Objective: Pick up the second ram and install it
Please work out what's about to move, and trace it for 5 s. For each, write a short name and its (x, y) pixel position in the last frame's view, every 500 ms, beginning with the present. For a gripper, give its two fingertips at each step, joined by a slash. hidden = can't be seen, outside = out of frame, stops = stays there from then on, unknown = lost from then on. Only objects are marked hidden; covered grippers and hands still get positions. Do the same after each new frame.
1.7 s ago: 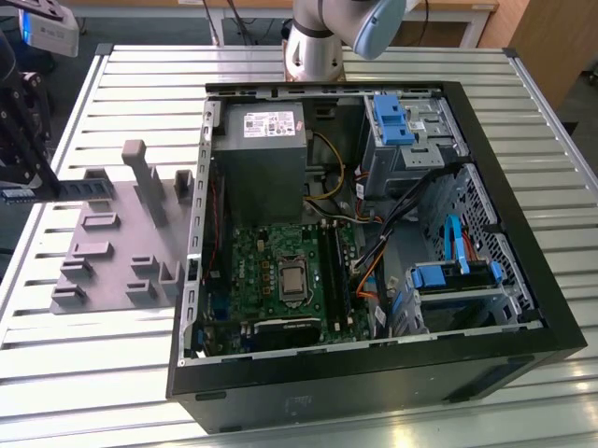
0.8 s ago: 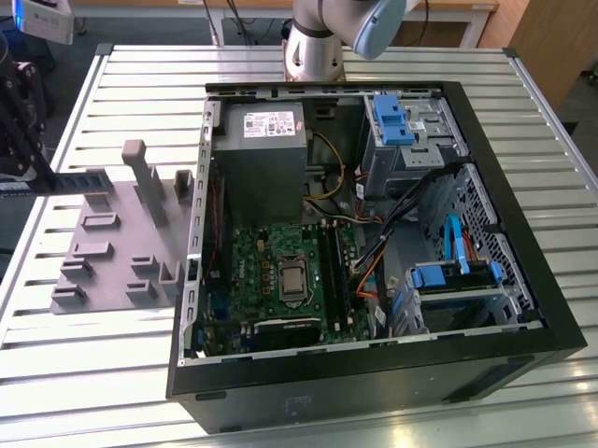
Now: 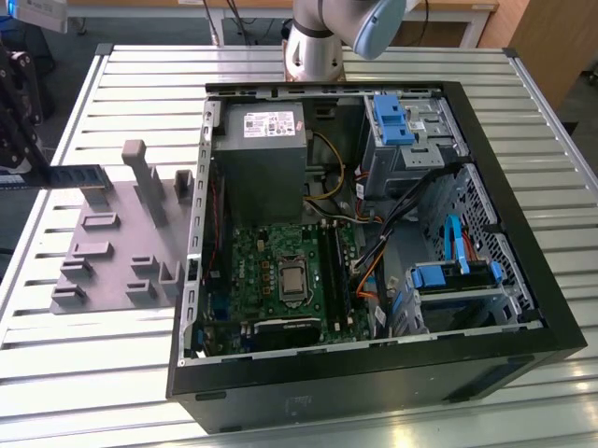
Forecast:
blue RAM stick: (40, 177) (39, 175) (37, 173) (36, 170) (34, 168) (36, 167) (39, 166) (41, 166) (40, 165) stops
black robot gripper: (36, 185)/(39, 180) (35, 183)/(38, 178) (34, 181)/(37, 176) (33, 178)/(35, 174) (31, 176)/(34, 172) (33, 175)/(35, 170) (36, 175)/(38, 170) (37, 175)/(40, 170) (38, 173)/(40, 168) stops

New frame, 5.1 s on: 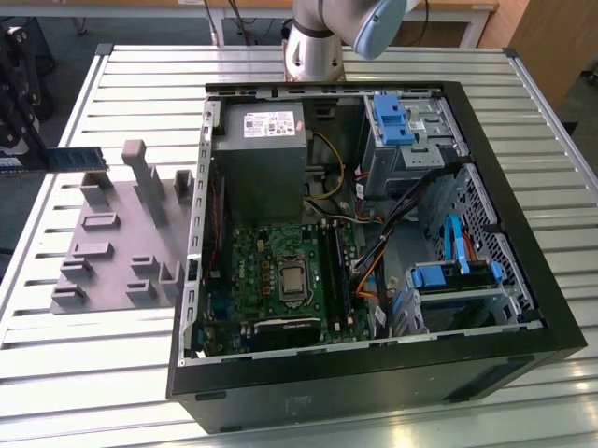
blue RAM stick: (38, 161) (39, 161) (42, 161) (46, 161) (50, 161) (54, 160) (57, 160) (61, 159) (64, 157) (69, 156) (75, 156)
black robot gripper: (36, 169)/(38, 164) (37, 169)/(39, 164) (39, 169)/(42, 164) (43, 169)/(46, 164) (47, 169)/(50, 164) (51, 169)/(53, 164) (53, 168)/(56, 164) (56, 167)/(59, 162) (59, 166)/(62, 161) (63, 164)/(66, 160) (70, 164)/(73, 159)

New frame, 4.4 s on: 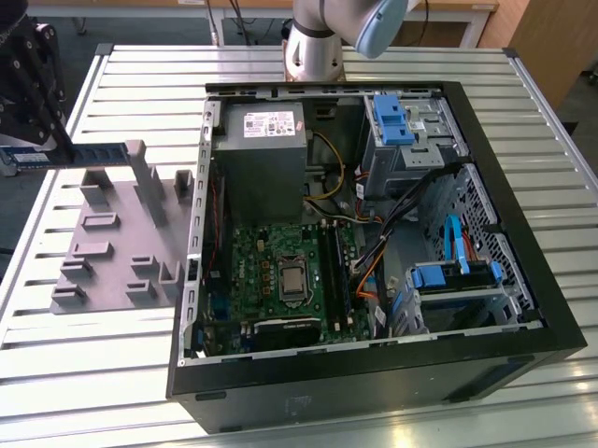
blue RAM stick: (67, 156) (74, 156) (80, 155) (87, 155) (94, 155) (102, 155) (109, 155) (115, 155) (121, 155) (127, 155) (132, 155)
black robot gripper: (62, 164)/(64, 160) (68, 164)/(71, 159) (75, 164)/(78, 159) (82, 163)/(85, 159) (90, 163)/(93, 159) (97, 163)/(100, 159) (104, 163)/(107, 159) (110, 163)/(113, 158) (116, 163)/(119, 158) (123, 163)/(125, 158) (127, 162)/(130, 158)

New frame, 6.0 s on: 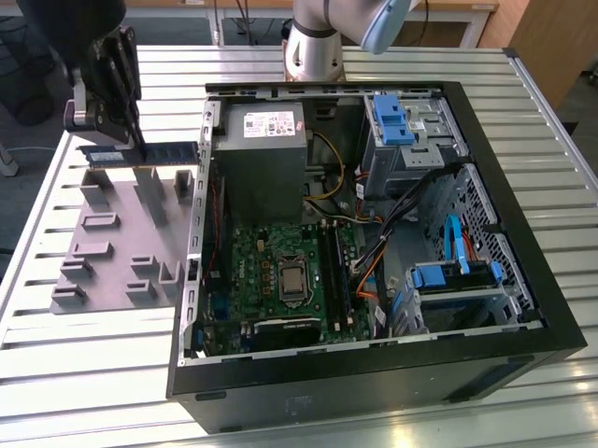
blue RAM stick: (139, 155) (146, 154) (153, 154) (159, 154) (165, 153) (171, 153) (177, 153) (184, 153) (190, 153) (196, 152) (203, 152)
black robot gripper: (136, 162)/(138, 158) (142, 162)/(144, 157) (148, 161)/(150, 157) (154, 161)/(156, 157) (161, 161)/(163, 157) (167, 161)/(169, 157) (173, 161)/(175, 157) (179, 161)/(181, 156) (185, 161)/(187, 156) (191, 160)/(193, 156) (198, 160)/(200, 155)

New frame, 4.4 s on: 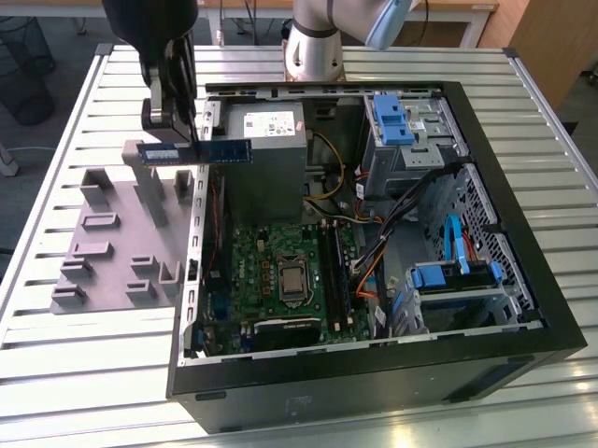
blue RAM stick: (194, 152) (202, 152) (209, 151) (217, 151) (226, 151) (234, 151) (242, 151) (249, 151) (256, 150) (259, 150) (263, 150)
black robot gripper: (190, 161)/(192, 156) (197, 160)/(199, 155) (204, 160)/(206, 155) (212, 160)/(214, 155) (221, 160)/(222, 155) (229, 160)/(230, 155) (237, 159)/(238, 155) (245, 159)/(246, 154) (252, 159)/(253, 154) (255, 159)/(255, 154) (259, 159)/(260, 154)

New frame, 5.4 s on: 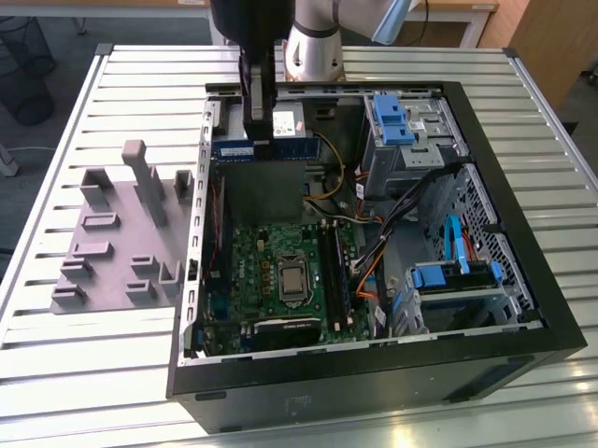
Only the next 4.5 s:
blue RAM stick: (266, 150) (270, 150) (274, 150) (278, 149) (282, 149) (286, 149) (291, 149) (295, 149) stops
black robot gripper: (263, 159)/(263, 154) (266, 158)/(267, 154) (270, 158)/(270, 153) (274, 158)/(274, 153) (278, 158)/(278, 153) (281, 158)/(281, 153) (287, 158)/(287, 153) (292, 158)/(292, 153) stops

